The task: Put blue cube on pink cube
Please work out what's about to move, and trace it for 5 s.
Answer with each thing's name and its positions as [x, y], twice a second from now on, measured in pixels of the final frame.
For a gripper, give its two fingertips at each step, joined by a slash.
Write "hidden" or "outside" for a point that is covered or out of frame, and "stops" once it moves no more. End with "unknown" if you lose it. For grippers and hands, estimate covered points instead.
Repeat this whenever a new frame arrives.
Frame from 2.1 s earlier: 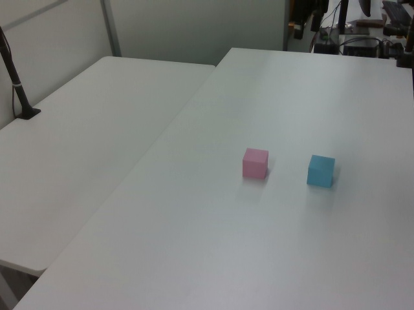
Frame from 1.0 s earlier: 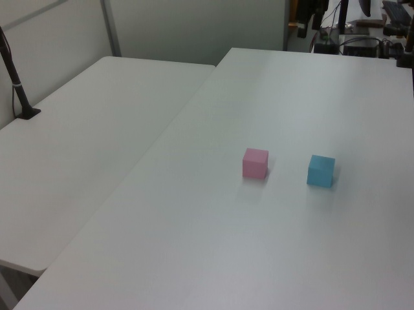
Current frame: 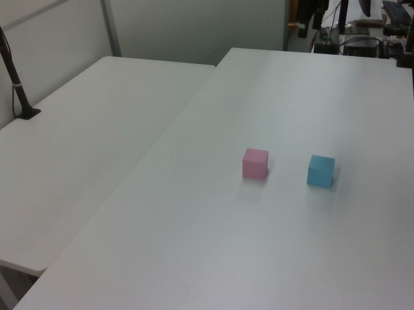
gripper: [316, 30]/[303, 39] [319, 31]/[305, 40] [323, 33]/[310, 42] [323, 32]/[310, 41] [323, 31]/[311, 41] [322, 44]/[319, 55] [327, 63]/[325, 75] [331, 105]/[327, 119] [334, 132]/[331, 149] [325, 150]/[322, 167] [324, 155]/[321, 174]

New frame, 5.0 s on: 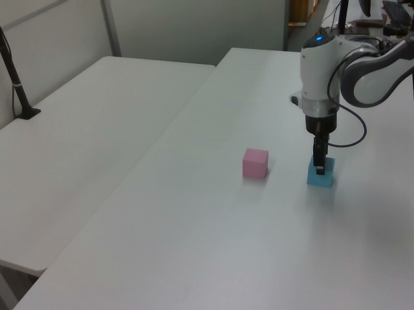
blue cube: [321, 171] [318, 168] [305, 153] [282, 127] [275, 105] [272, 99] [266, 113] [259, 129] [257, 143] stops
gripper: [324, 155]/[321, 174] [325, 162]/[322, 177] [311, 140]/[307, 151] [288, 116]/[282, 125] [280, 100]/[274, 109] [280, 88]/[274, 96] [274, 106]/[268, 115] [265, 121]/[258, 131] [263, 136]/[257, 146] [267, 136]/[259, 150] [268, 131]/[256, 149]

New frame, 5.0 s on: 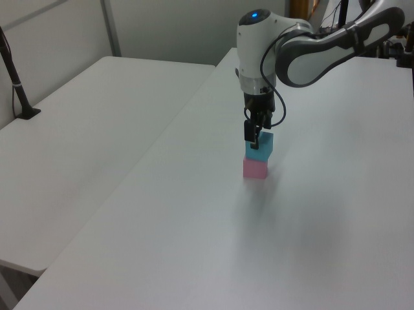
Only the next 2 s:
gripper: [268, 130]/[256, 148] [276, 91]/[260, 107] [305, 38]/[289, 51] [323, 14]/[311, 24] [328, 15]/[318, 26]

